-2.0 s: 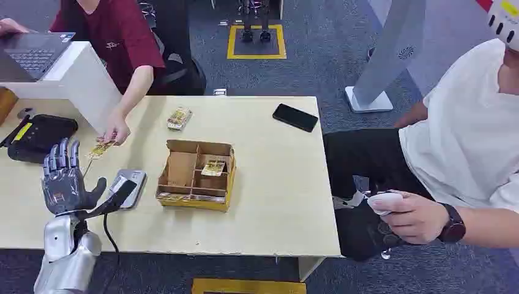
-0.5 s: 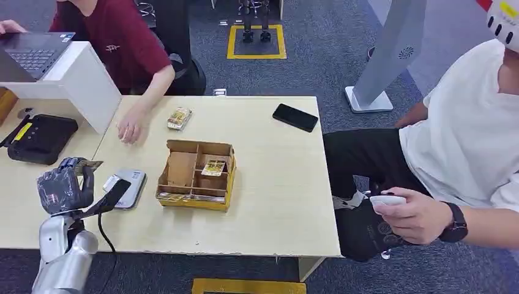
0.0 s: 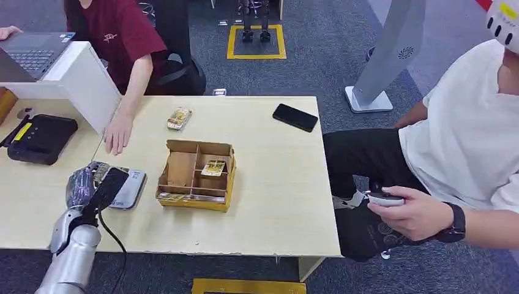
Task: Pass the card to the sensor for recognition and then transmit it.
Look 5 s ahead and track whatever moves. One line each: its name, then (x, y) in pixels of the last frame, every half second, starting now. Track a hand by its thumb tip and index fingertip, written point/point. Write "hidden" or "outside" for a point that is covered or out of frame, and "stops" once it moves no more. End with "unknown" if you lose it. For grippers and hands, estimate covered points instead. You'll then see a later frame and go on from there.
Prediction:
yellow picture card: (105, 171) (109, 173) (114, 177) (121, 181) (126, 185) hidden (65, 112) (71, 111) (82, 110) (127, 122) (171, 113)
gray card reader: (126, 188) (126, 188) (124, 187) (121, 185) (116, 180) (114, 180) (119, 185) stops
white VR controller: (388, 202) (379, 209) (373, 212) (369, 213) (379, 198) (395, 172) (378, 171) (376, 167) (385, 160) (456, 139) (465, 145)
five-fingered robot hand: (99, 170)/(95, 163) (104, 172)/(102, 165) (111, 175)/(109, 168) (119, 179)/(116, 172) (124, 183)/(120, 175) (121, 166)/(114, 160) (78, 126)/(61, 120) (64, 115)/(39, 101) (68, 120)/(37, 93) (122, 142)/(87, 97) (177, 210)/(163, 161)
middle human hand: (105, 141)/(108, 152) (105, 139)/(108, 151) (105, 139)/(109, 151) (105, 138)/(109, 150) (105, 138)/(109, 150) (100, 142)/(103, 156) (93, 130)/(98, 149) (91, 119)/(93, 133) (94, 109)/(93, 113) (133, 120)/(136, 120) (169, 111)/(176, 114)
human hand on the right: (383, 189)/(368, 205) (371, 197)/(358, 213) (364, 200)/(353, 216) (361, 201)/(349, 217) (374, 184)/(359, 199) (390, 158)/(375, 172) (369, 156)/(359, 173) (369, 151)/(357, 169) (382, 145)/(366, 161) (454, 126)/(435, 131) (467, 136)/(445, 134)

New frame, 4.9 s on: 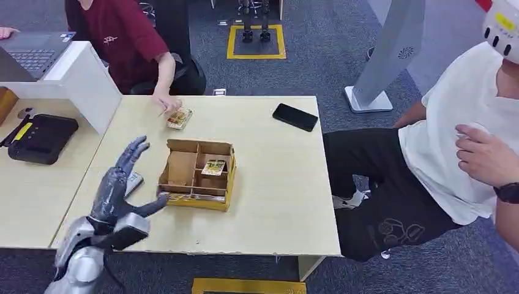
yellow picture card: (169, 110) (179, 119) (181, 115) (180, 117) (179, 119) stops
white VR controller: (478, 139) (429, 162) (404, 180) (399, 186) (395, 190) (392, 189) (389, 189) (386, 193) (385, 194) (386, 194) (403, 180)
five-fingered robot hand: (167, 196)/(148, 145) (204, 248)/(204, 207) (190, 231)/(192, 196) (178, 224)/(177, 187) (171, 218)/(167, 181) (171, 216)/(163, 178) (171, 215)/(161, 176) (172, 215)/(162, 176) (166, 207)/(162, 189) (163, 203)/(161, 195) (159, 195)/(158, 188)
human hand on the left: (6, 37)/(19, 31) (16, 32)/(34, 32) outside outside outside outside outside outside outside outside outside
middle human hand: (164, 110)/(171, 112) (183, 115)/(190, 119) (182, 109)/(188, 113) (180, 112)/(186, 116) (177, 116)/(184, 119) (172, 118)/(181, 119) (168, 120)/(179, 120) stops
human hand on the right: (478, 130)/(457, 128) (435, 153)/(414, 153) (412, 174)/(389, 178) (406, 178)/(384, 185) (402, 181)/(380, 189) (398, 180)/(378, 189) (395, 179)/(375, 189) (390, 183)/(370, 193) (388, 185)/(370, 196) (389, 184)/(371, 195) (408, 173)/(388, 180)

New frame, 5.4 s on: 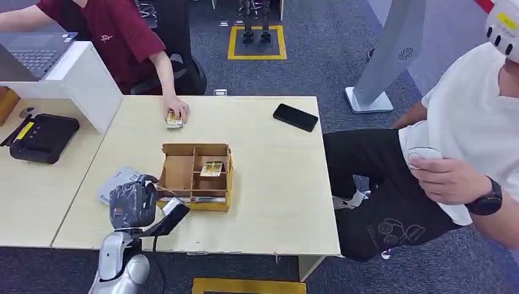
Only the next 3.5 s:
yellow picture card: (165, 190) (145, 166) (143, 157) (140, 148) (139, 144) (139, 140) (145, 126) (156, 110)
white VR controller: (426, 162) (391, 166) (375, 170) (358, 174) (352, 177) (353, 176) (353, 174) (351, 172)
five-fingered robot hand: (152, 185)/(154, 179) (130, 157)/(134, 151) (125, 149)/(130, 143) (120, 141)/(126, 135) (118, 137)/(124, 132) (116, 131)/(116, 120) (107, 119)/(89, 90) (100, 115)/(66, 71)
middle human hand: (165, 118)/(178, 119) (165, 119)/(178, 119) (148, 124)/(166, 130) (130, 129)/(153, 140) (124, 135)/(148, 145) (129, 136)/(148, 145) (142, 123)/(157, 131) (153, 107)/(170, 112)
human hand on the right: (434, 158)/(410, 162) (403, 156)/(377, 166) (383, 158)/(361, 172) (363, 161)/(344, 178) (356, 162)/(339, 180) (356, 161)/(340, 179) (356, 159)/(338, 176) (356, 158)/(337, 175)

